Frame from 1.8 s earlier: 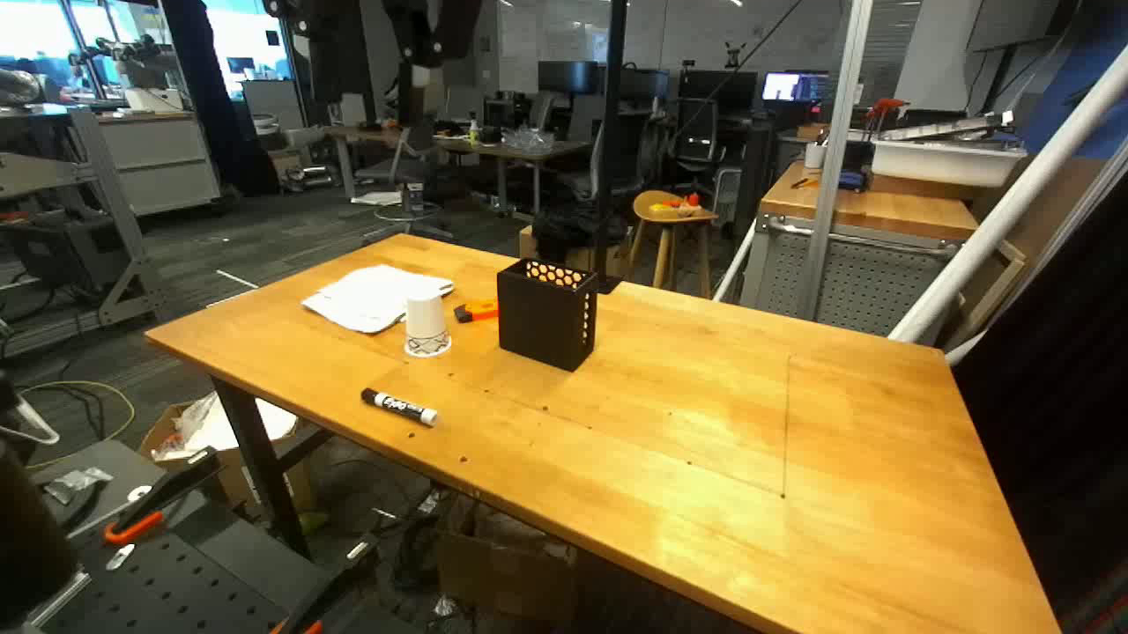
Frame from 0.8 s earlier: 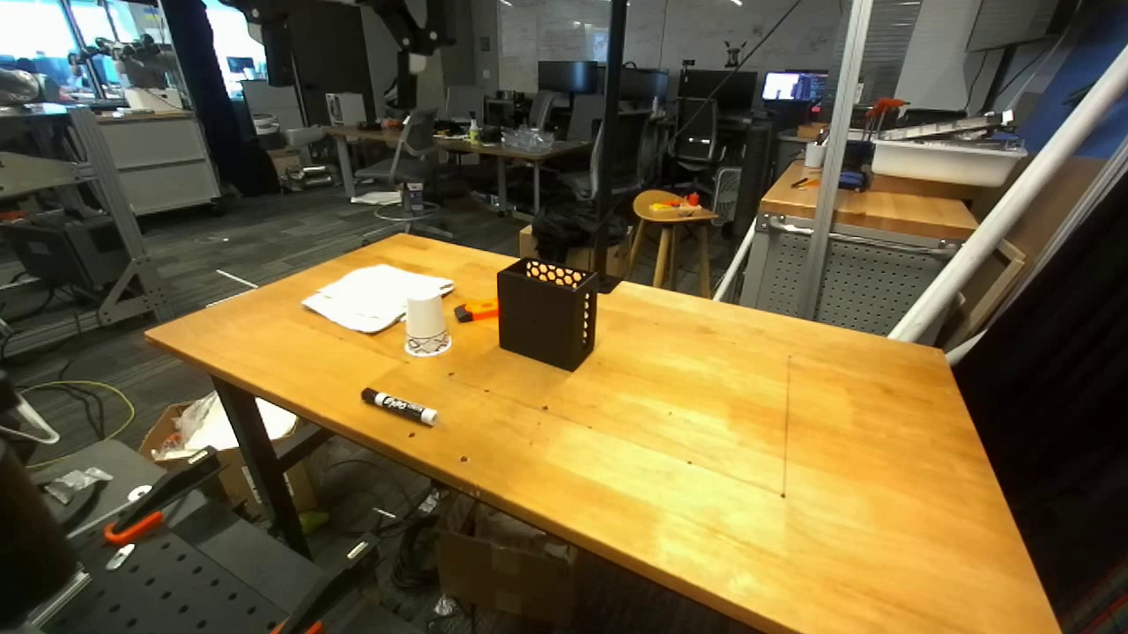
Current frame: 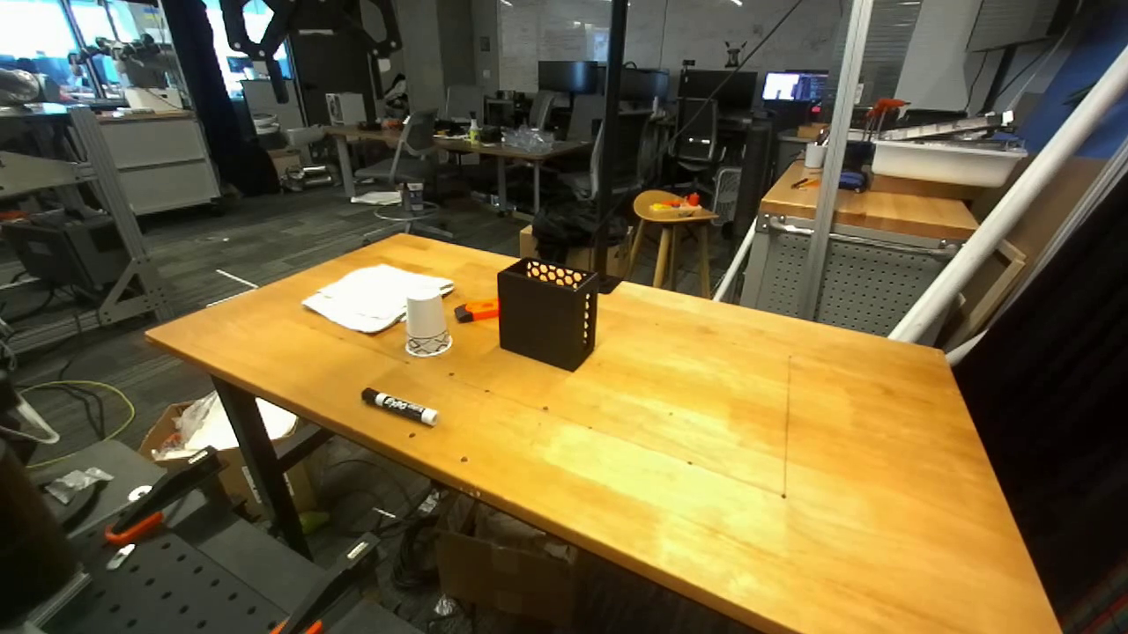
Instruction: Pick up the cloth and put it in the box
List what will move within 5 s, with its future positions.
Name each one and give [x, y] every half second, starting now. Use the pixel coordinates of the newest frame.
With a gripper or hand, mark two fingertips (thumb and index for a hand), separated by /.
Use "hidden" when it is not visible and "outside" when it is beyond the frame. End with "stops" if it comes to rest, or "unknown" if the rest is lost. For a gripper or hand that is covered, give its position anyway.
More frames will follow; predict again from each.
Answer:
white cloth: [375, 298] [375, 298] [375, 298] [375, 298] [375, 298] [375, 298] [372, 299] [363, 301] [353, 297] [352, 266] [403, 209]
operator's hand: outside [28, 238]/[44, 241] [71, 277]/[89, 279] [117, 319]/[138, 320] [124, 363]/[144, 361] [113, 402]/[134, 399] [75, 413]/[98, 412] [45, 391]/[69, 391] [25, 346]/[50, 346] [21, 301]/[46, 303] [29, 297]/[57, 300]
gripper: [381, 99]/[293, 104] [368, 109]/[294, 117] [346, 124]/[283, 133] [383, 157]/[331, 165] [413, 219]/[366, 227] [430, 260]/[387, 271] [427, 293]/[385, 302] [407, 303]/[383, 308] [380, 289]/[370, 291] [364, 252]/[352, 253] [408, 187]/[395, 188]

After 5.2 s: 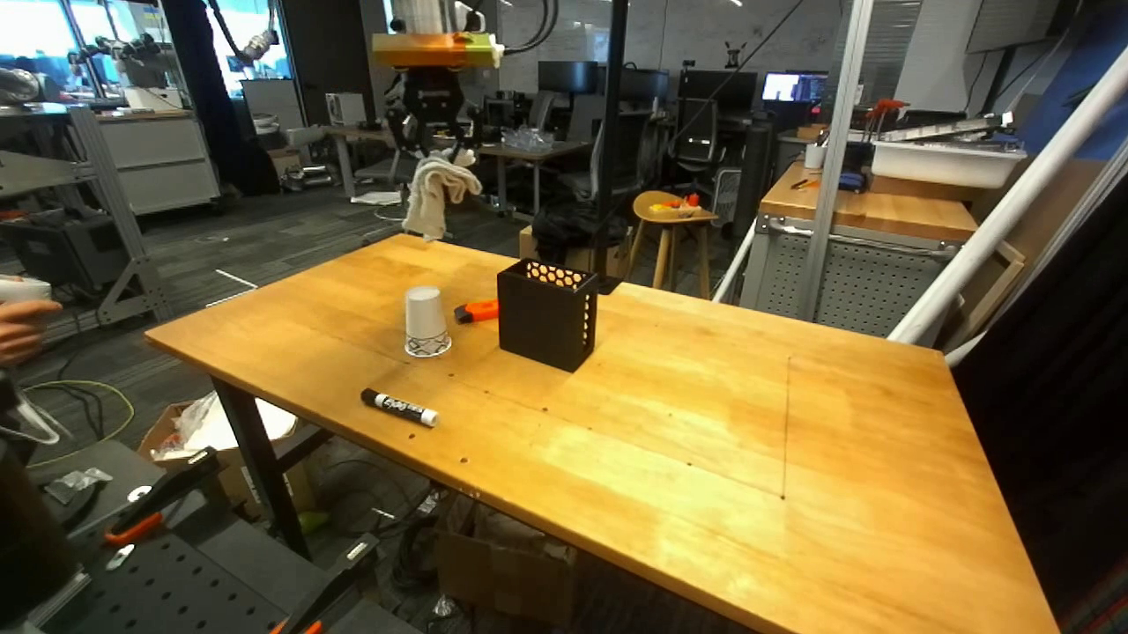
white cloth: [437, 190] [526, 197] [542, 228] [546, 260] [534, 274] stops
operator's hand: [32, 305]/[62, 308] [48, 328]/[81, 333] [65, 369]/[98, 375] [61, 395]/[92, 406] [68, 401]/[100, 413] [75, 419]/[106, 428] [72, 437]/[104, 445] [59, 451]/[89, 460] [50, 435]/[81, 444] [45, 392]/[78, 401] [40, 349]/[74, 358]
gripper: [453, 173]/[440, 174] [544, 175]/[531, 176] [553, 207]/[540, 208] [570, 248]/[557, 248] [544, 272]/[532, 271] [536, 271]/[524, 270] [552, 277]/[540, 275] [545, 294]/[534, 292] [534, 304]/[523, 302] [542, 298]/[525, 294] [575, 245]/[527, 239]

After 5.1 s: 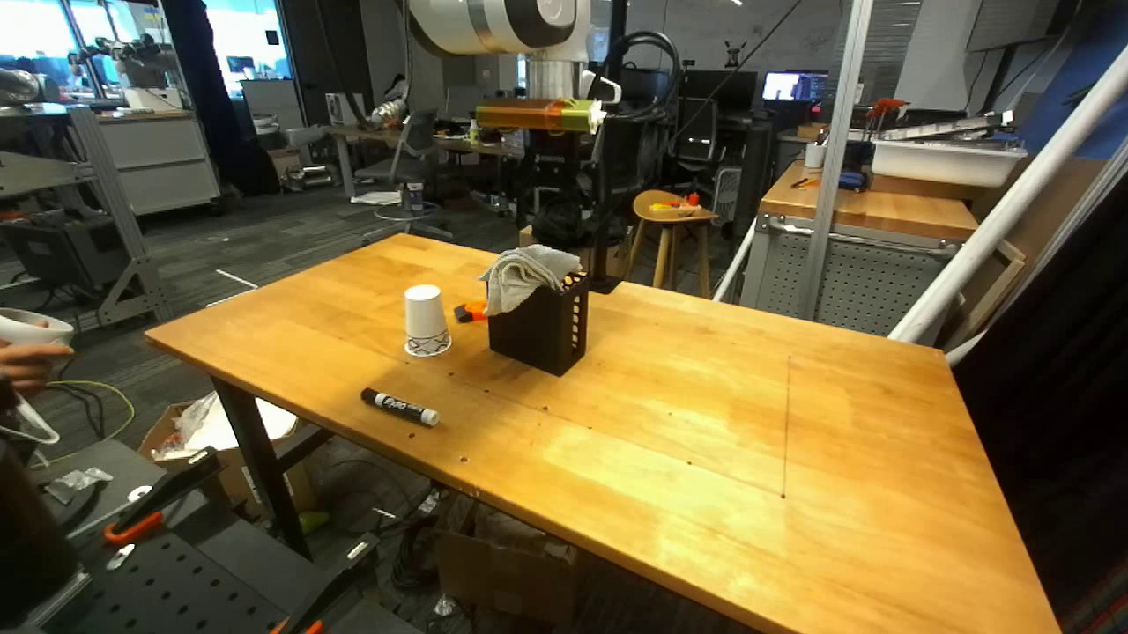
operator's hand: [39, 343]/[74, 352] [40, 349]/[76, 358] [42, 355]/[77, 364] [68, 386]/[103, 395] [67, 424]/[100, 433] [61, 441]/[92, 450] [55, 450]/[85, 458] [60, 432]/[94, 442] [54, 378]/[88, 388] [76, 328]/[108, 336] [113, 320]/[142, 326]
gripper: [579, 237]/[527, 231] [573, 213]/[533, 210] [541, 220]/[536, 219] [528, 233]/[528, 233] [539, 261]/[538, 261] [529, 292]/[528, 292] [520, 307]/[519, 307] [520, 308]/[519, 308] [524, 294]/[524, 294] [534, 246]/[534, 246] [540, 192]/[540, 192]

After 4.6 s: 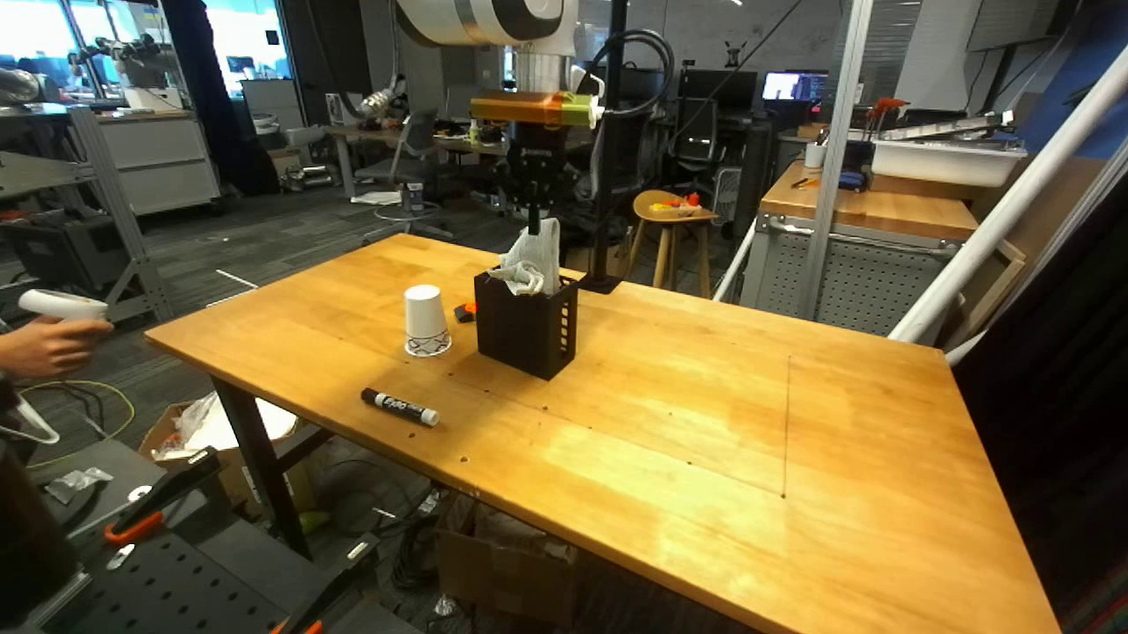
operator's hand: [81, 319]/[113, 326] [121, 320]/[150, 326] [149, 341]/[172, 348] [145, 369]/[170, 376] [98, 379]/[128, 386] [64, 379]/[97, 387] outside outside outside [52, 351]/[87, 358] [85, 360]/[119, 365]
gripper: [537, 235]/[536, 235] [537, 183]/[537, 183] [520, 184]/[519, 184] [523, 216]/[523, 216] [536, 241]/[536, 241] [557, 252]/[556, 252] [520, 248]/[519, 248] [492, 257]/[492, 257] [493, 247]/[493, 247] [492, 219]/[491, 219] [508, 214]/[507, 214]

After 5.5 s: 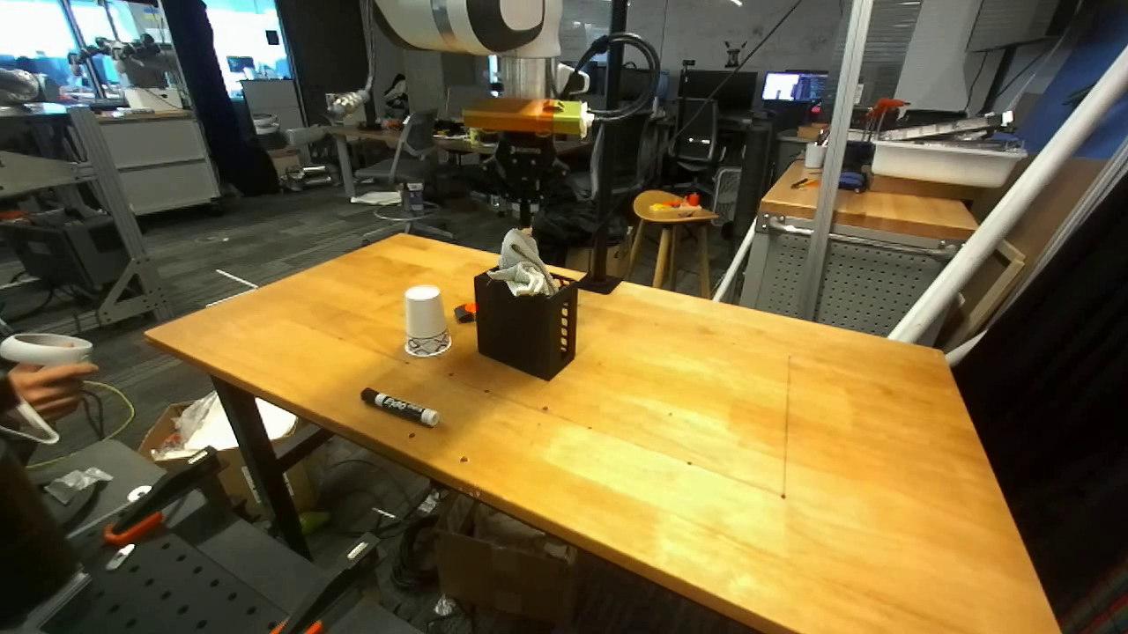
white cloth: [524, 273] [524, 273] [524, 277] [521, 284] [518, 295] [518, 307] stops
operator's hand: [64, 363]/[99, 368] [36, 374]/[68, 379] [27, 390]/[59, 397] [39, 413]/[71, 421] [53, 435]/[85, 442] [54, 443]/[85, 450] [49, 426]/[82, 433] [28, 393]/[58, 400] outside outside outside
gripper: [528, 227]/[528, 227] [538, 230]/[538, 230] [532, 247]/[532, 247] [525, 265]/[524, 265] [521, 287]/[520, 287] [517, 309]/[516, 309] [518, 310]/[517, 310] [526, 289]/[525, 289] [526, 278]/[525, 278] [522, 281]/[521, 281] [517, 289]/[517, 289]

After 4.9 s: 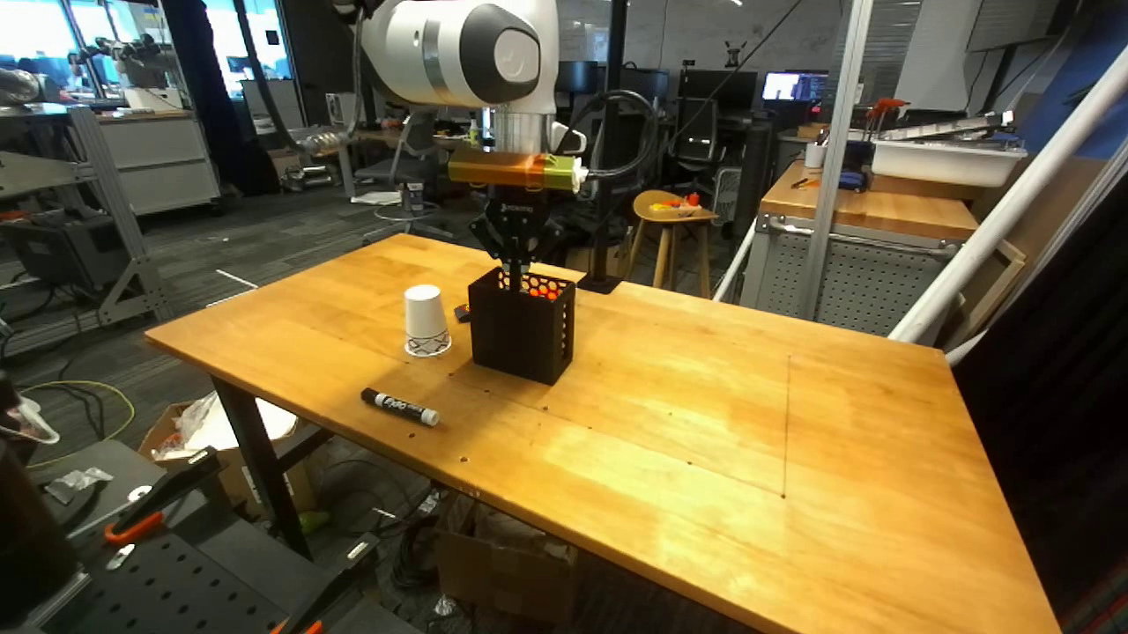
operator's hand: outside [26, 424]/[53, 433] [51, 412]/[83, 419] [50, 409]/[82, 418] [48, 407]/[79, 414] [49, 424]/[80, 431] [51, 441]/[81, 448] [53, 452]/[82, 459] [55, 460]/[83, 467] [21, 382]/[49, 389] outside
gripper: [517, 289]/[517, 289] [517, 289]/[517, 289] [517, 286]/[516, 286] [519, 283]/[518, 283] [523, 281]/[523, 281] [524, 281]/[523, 281] [522, 287]/[522, 287] [520, 310]/[519, 309] [524, 322]/[523, 322] [533, 307]/[533, 307] [542, 249]/[528, 248]

